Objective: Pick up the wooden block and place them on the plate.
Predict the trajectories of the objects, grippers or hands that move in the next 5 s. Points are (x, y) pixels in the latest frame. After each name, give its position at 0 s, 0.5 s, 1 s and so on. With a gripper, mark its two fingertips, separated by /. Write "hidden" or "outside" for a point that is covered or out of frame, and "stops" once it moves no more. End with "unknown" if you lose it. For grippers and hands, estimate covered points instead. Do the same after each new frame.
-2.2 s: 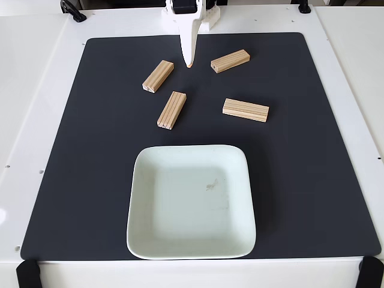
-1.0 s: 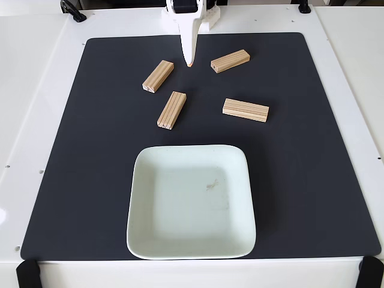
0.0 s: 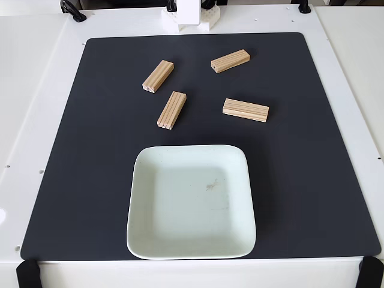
wooden block: (172, 110) (172, 110) (172, 110) (172, 110) (172, 110) (173, 110) (175, 110) (177, 109) (178, 110) (180, 110) (182, 106)
gripper: outside (143, 46)/(143, 46) (134, 61)/(173, 67) (138, 81)/(181, 90) (145, 107)/(186, 117) (157, 117)/(197, 127) (163, 116)/(202, 125) (173, 104)/(213, 112) (177, 104)/(216, 112) (176, 104)/(185, 106) (177, 103)/(186, 105)

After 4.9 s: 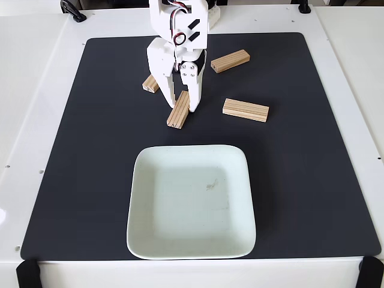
wooden block: (181, 110) (197, 104) (207, 143) (204, 175) (200, 187) (195, 199) (191, 203) (191, 214) (194, 228) stops
gripper: (175, 104)/(184, 106) (196, 96)/(205, 99) (215, 143)/(222, 147) (195, 188)/(197, 194) (172, 201)/(172, 207) (191, 204)/(192, 210) (192, 205)/(193, 211) (193, 206)/(195, 221) (193, 203)/(193, 204) (193, 202)/(193, 202) (206, 120)/(206, 120)

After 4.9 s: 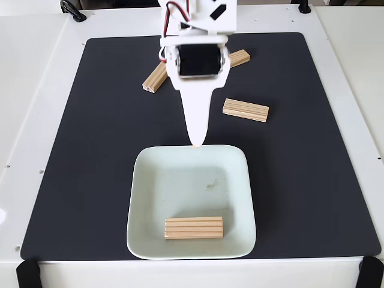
gripper: (199, 143)/(199, 143) (199, 64)/(199, 64) (154, 47)/(154, 47) (143, 47)/(143, 47) (148, 57)/(148, 57) (157, 61)/(157, 61) (154, 62)/(184, 70) (155, 65)/(194, 75) (153, 71)/(191, 82) (148, 70)/(185, 81) (150, 71)/(187, 82)

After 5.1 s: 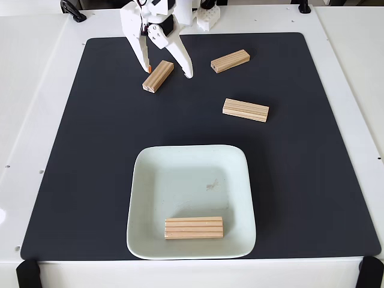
wooden block: (158, 76) (159, 77) (160, 77) (158, 78) (168, 72) (175, 101) (175, 154) (176, 198) (182, 202) (188, 206) (189, 208)
gripper: (150, 71)/(188, 81) (150, 76)/(186, 87) (151, 77)/(178, 86) (152, 78)/(159, 80) (158, 82)/(165, 86) (188, 67)/(192, 65) (190, 151)/(192, 153) (172, 206)/(172, 210) (195, 210)/(195, 214) (189, 212)/(189, 216) (183, 212)/(183, 218)

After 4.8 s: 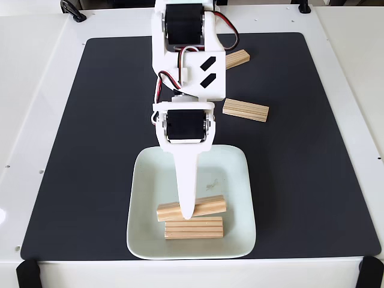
wooden block: (191, 208) (184, 209) (190, 208) (197, 224) (199, 235) stops
gripper: (187, 212)/(187, 217) (180, 212)/(180, 218) (185, 212)/(185, 218) (191, 213)/(192, 225) (191, 209)/(193, 238) (191, 195)/(195, 224) (196, 93)/(212, 81) (197, 34)/(207, 32) (215, 22)/(215, 22) (234, 67)/(234, 67) (246, 96)/(246, 96)

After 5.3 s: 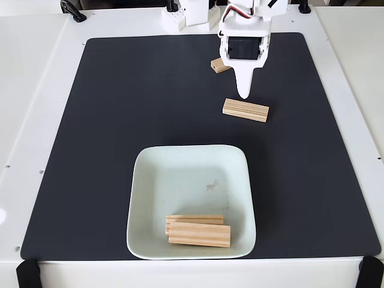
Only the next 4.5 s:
gripper: (245, 96)/(245, 96) (243, 96)/(243, 96) (240, 95)/(240, 95) (245, 93)/(237, 123) (245, 92)/(237, 123) (243, 95)/(235, 127) (245, 101)/(238, 133) (247, 103)/(238, 134) (245, 104)/(235, 136) (243, 107)/(240, 116)

